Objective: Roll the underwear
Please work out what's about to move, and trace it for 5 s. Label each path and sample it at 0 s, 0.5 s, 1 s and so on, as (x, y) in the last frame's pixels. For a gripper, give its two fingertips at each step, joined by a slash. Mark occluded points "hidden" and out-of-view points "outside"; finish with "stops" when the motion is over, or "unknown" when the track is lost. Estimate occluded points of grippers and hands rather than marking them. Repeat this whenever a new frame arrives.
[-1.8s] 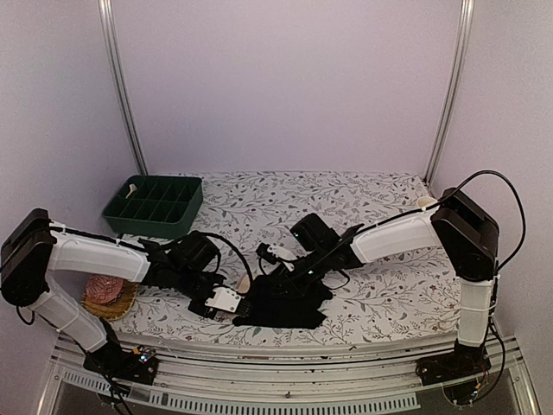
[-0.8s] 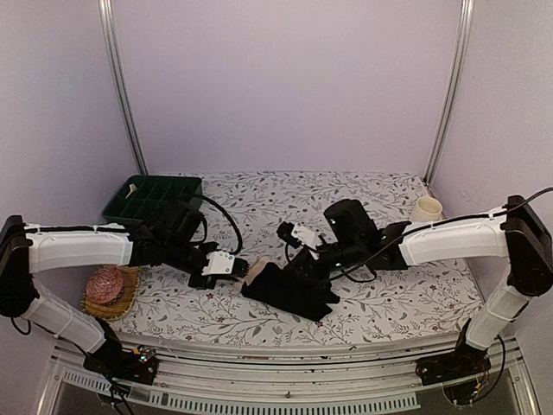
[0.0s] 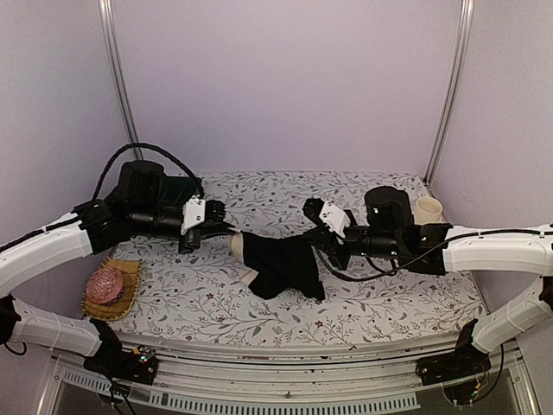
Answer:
black underwear with beige waistband: (278, 264) (272, 263) (273, 254) (292, 239) (293, 222) (292, 227) (290, 238) stops
robot's left gripper: (233, 230)/(233, 230) (235, 223)/(235, 224) (225, 208)/(225, 209) (248, 208)/(248, 208) (259, 194)/(259, 194) (251, 201)/(252, 202) (250, 224)/(250, 225) (251, 239)/(251, 240) (250, 236)/(250, 236) (250, 235)/(249, 246) (247, 208)/(244, 239)
robot's right gripper: (302, 239)/(303, 237) (306, 241)/(307, 240) (328, 210)/(328, 210) (329, 179)/(329, 178) (313, 175)/(314, 175) (316, 184)/(316, 184) (311, 213)/(311, 212) (311, 229)/(311, 229) (310, 238)/(310, 238) (306, 251)/(307, 246) (304, 254)/(308, 242)

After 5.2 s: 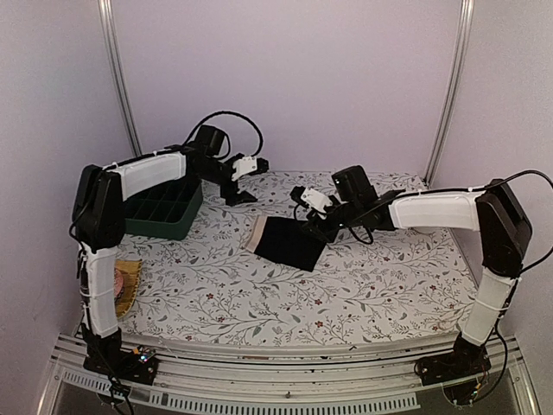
robot's left gripper: (254, 175)/(256, 202) (258, 204)/(260, 226) (258, 201)/(263, 222) (259, 201)/(265, 221) (251, 193)/(260, 216) (234, 200)/(234, 233) (249, 229)/(243, 257) (254, 237)/(251, 249) (254, 250)/(254, 251) (250, 255)/(250, 256) (246, 256)/(246, 257)
robot's right gripper: (302, 229)/(308, 218) (312, 225)/(319, 217) (317, 228)/(324, 221) (323, 225)/(330, 219) (328, 222)/(335, 215) (322, 226)/(331, 213) (327, 214)/(355, 192) (338, 211)/(368, 191) (322, 247)/(345, 215) (306, 284)/(315, 248) (276, 280)/(282, 248)

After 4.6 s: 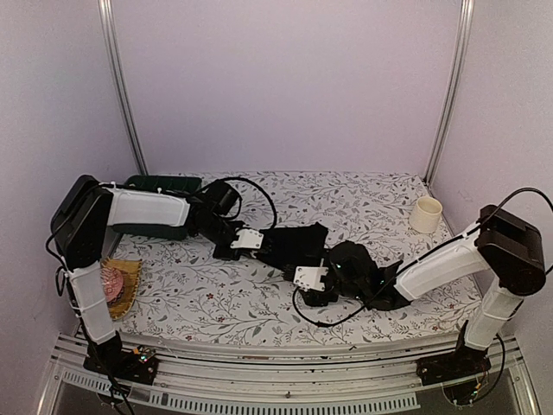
black underwear with beige waistband: (289, 246) (286, 248) (283, 250) (280, 253) (278, 255) (277, 258) (276, 260) (275, 255) (277, 249) (279, 244) (281, 243)
robot's left gripper: (249, 254)/(249, 255) (247, 255)/(246, 255) (242, 254)/(241, 254) (237, 262)/(237, 262) (235, 264)/(234, 265) (225, 273)/(224, 278) (228, 256)/(228, 256) (230, 246)/(230, 247) (233, 239)/(233, 239) (236, 235)/(236, 235) (231, 216)/(235, 228)
robot's right gripper: (300, 289)/(307, 255) (272, 274)/(279, 244) (305, 267)/(309, 253) (303, 269)/(305, 260) (303, 274)/(303, 273) (298, 278)/(298, 278) (295, 261)/(295, 260) (299, 250)/(299, 249) (303, 242)/(303, 242) (305, 240)/(306, 240) (309, 240)/(309, 240)

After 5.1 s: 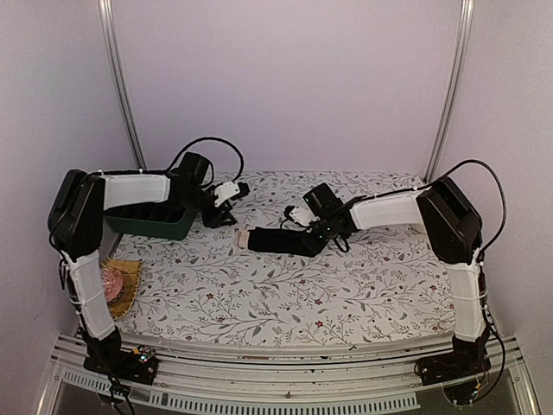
black underwear with beige waistband: (282, 242) (283, 241) (285, 240) (286, 241) (289, 241) (289, 241) (289, 241) (282, 243) (266, 251) (267, 254) (263, 270)
robot's left gripper: (230, 210)/(234, 223) (247, 233)/(248, 240) (247, 225)/(251, 239) (250, 214)/(255, 229) (259, 221)/(262, 233) (254, 207)/(263, 229) (233, 176)/(248, 201) (216, 206)/(231, 230) (221, 205)/(234, 228) (260, 236)/(265, 251) (270, 261)/(270, 271)
robot's right gripper: (309, 240)/(309, 240) (309, 240)/(309, 239) (310, 239)/(311, 239) (314, 241)/(314, 240) (317, 243)/(318, 242) (316, 232)/(330, 222) (330, 230)/(347, 218) (320, 249)/(334, 235) (295, 291)/(305, 272) (327, 253)/(345, 238) (326, 250)/(344, 235)

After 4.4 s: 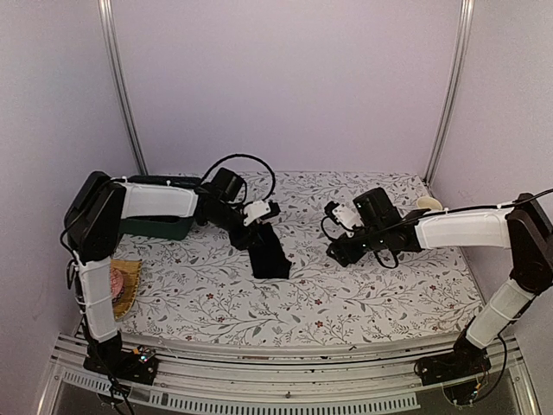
black underwear with beige waistband: (267, 252) (264, 268) (261, 282) (261, 282) (261, 282) (265, 279) (276, 270) (279, 267) (280, 267) (281, 264) (282, 262)
robot's left gripper: (257, 229)/(263, 245) (269, 256)/(270, 267) (255, 257)/(253, 284) (253, 255)/(253, 273) (259, 286)/(257, 303) (263, 286)/(261, 303) (271, 256)/(270, 288) (261, 265)/(251, 299) (274, 272)/(265, 296) (277, 287)/(277, 288) (275, 283)/(275, 284)
robot's right gripper: (327, 253)/(344, 238) (326, 249)/(344, 234) (317, 241)/(336, 225) (273, 227)/(290, 213) (266, 246)/(282, 233) (274, 251)/(289, 239) (296, 232)/(313, 219) (312, 238)/(331, 209) (323, 257)/(343, 227) (321, 282)/(337, 246) (317, 301)/(321, 273)

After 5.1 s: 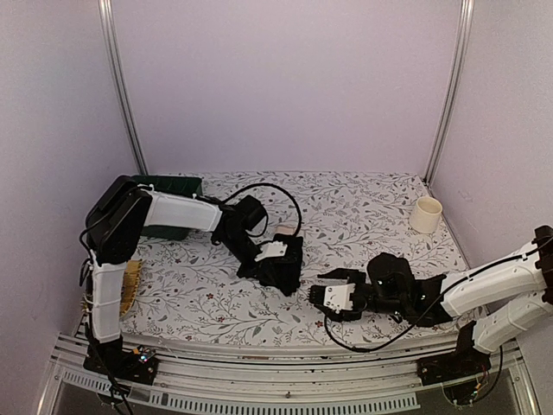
black underwear with beige waistband: (283, 261) (283, 260) (283, 260) (283, 260) (283, 261) (286, 263) (289, 263) (293, 261) stops
robot's left gripper: (275, 282)/(275, 283) (274, 281)/(274, 282) (273, 283)/(273, 283) (272, 283)/(272, 284) (272, 282)/(271, 285) (257, 256)/(251, 276) (262, 268)/(257, 293) (281, 276)/(272, 299) (281, 275)/(274, 291) (279, 278)/(277, 283) (279, 279)/(278, 281)
robot's right gripper: (314, 306)/(318, 278) (293, 311)/(291, 287) (288, 297)/(284, 270) (280, 287)/(277, 273) (282, 286)/(282, 284) (282, 289)/(282, 288) (289, 287)/(290, 287) (288, 283)/(288, 283) (288, 283)/(289, 283) (288, 283)/(289, 283) (292, 281)/(296, 278)

